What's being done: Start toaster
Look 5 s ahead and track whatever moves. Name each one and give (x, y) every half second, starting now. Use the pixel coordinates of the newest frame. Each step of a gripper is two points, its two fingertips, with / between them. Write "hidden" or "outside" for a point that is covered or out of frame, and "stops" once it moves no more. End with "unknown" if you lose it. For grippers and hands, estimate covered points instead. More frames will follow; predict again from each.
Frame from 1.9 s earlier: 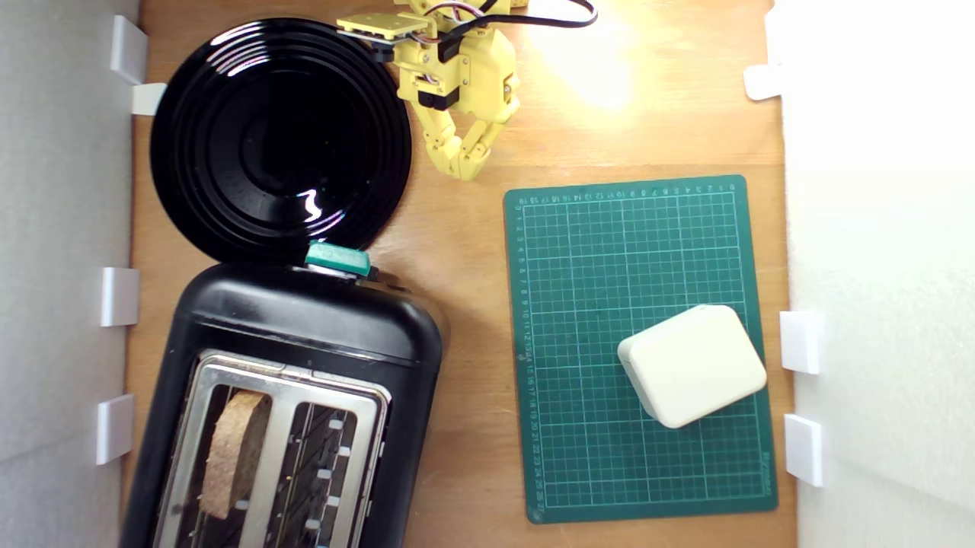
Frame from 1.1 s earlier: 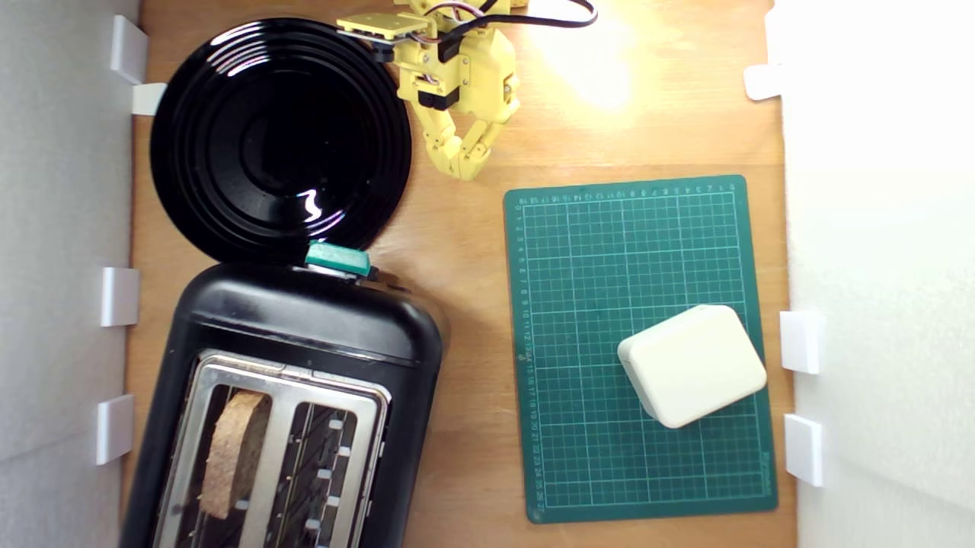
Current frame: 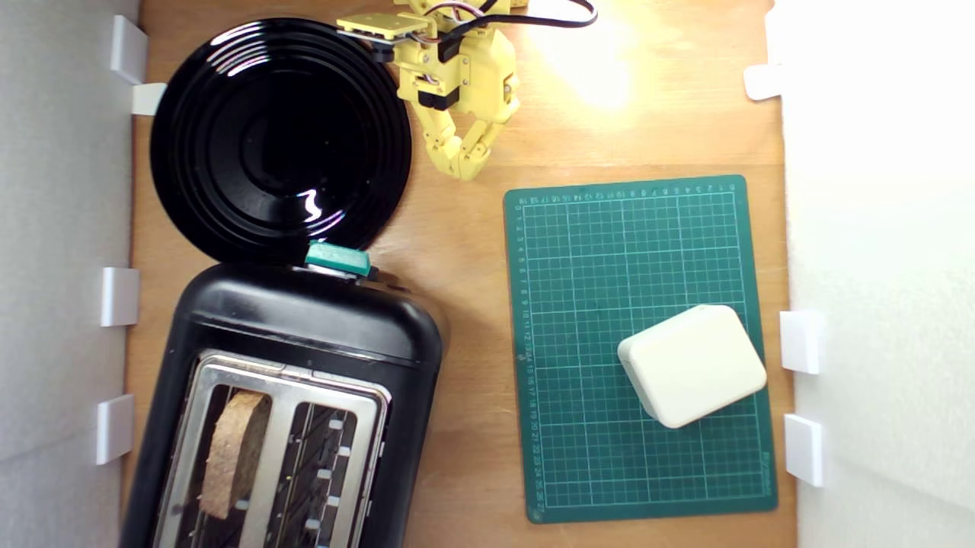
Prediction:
yellow gripper: (451, 172)/(463, 177) (451, 172)/(463, 177) (422, 168)/(435, 173) (390, 178)/(405, 184) (357, 197)/(373, 204) (325, 220)/(343, 228) (327, 241)/(344, 248) (330, 260)/(347, 266) stops

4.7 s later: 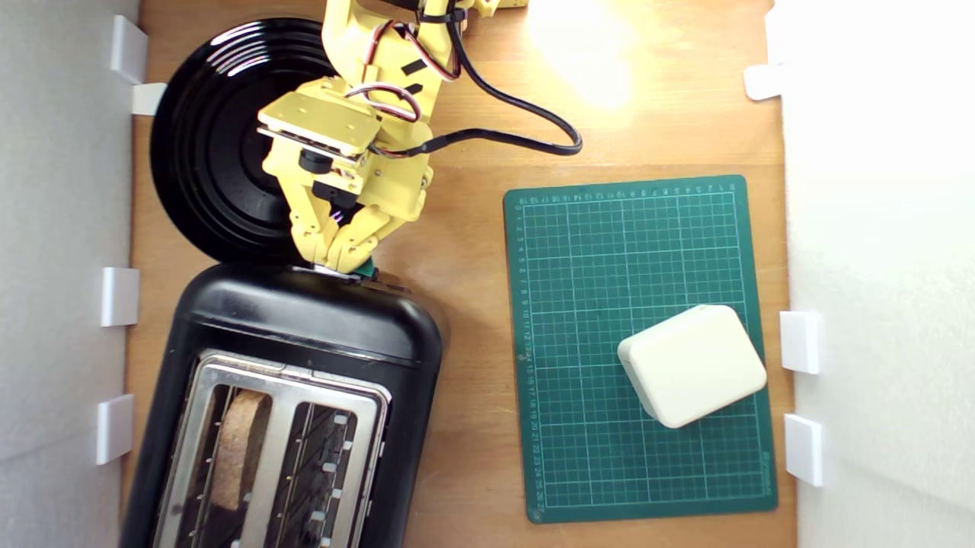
bread slice: (241, 449) (248, 446) (255, 443) (261, 441) hidden hidden hidden hidden hidden hidden hidden
yellow gripper: (321, 265)/(337, 271) (331, 267)/(347, 273) (341, 270)/(357, 274) (348, 271)/(363, 276) (351, 274)/(366, 278) (352, 275)/(367, 280) (352, 275)/(367, 279) (357, 264)/(372, 268) (382, 212)/(396, 216) (398, 193)/(416, 199) (454, 169)/(471, 170)

